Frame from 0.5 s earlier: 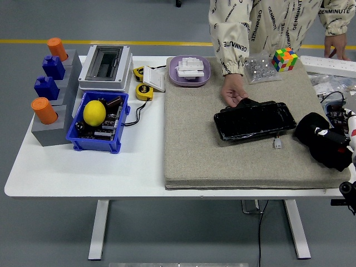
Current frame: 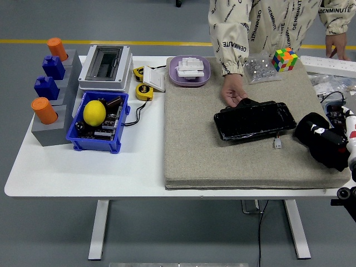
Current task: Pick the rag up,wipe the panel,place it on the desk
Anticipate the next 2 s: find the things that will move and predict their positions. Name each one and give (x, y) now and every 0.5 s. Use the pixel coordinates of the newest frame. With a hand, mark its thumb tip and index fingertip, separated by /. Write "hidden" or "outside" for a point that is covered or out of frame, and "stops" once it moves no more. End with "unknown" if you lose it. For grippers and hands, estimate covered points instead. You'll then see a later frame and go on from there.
five-fingered robot hand: (313, 128)/(330, 115) (330, 101)/(351, 97) (347, 89)/(355, 89) outside outside
human hand on the right: (328, 57)/(340, 61) (314, 56)/(323, 70) (303, 101)/(317, 116) (302, 118)/(315, 130) (305, 117)/(319, 129)

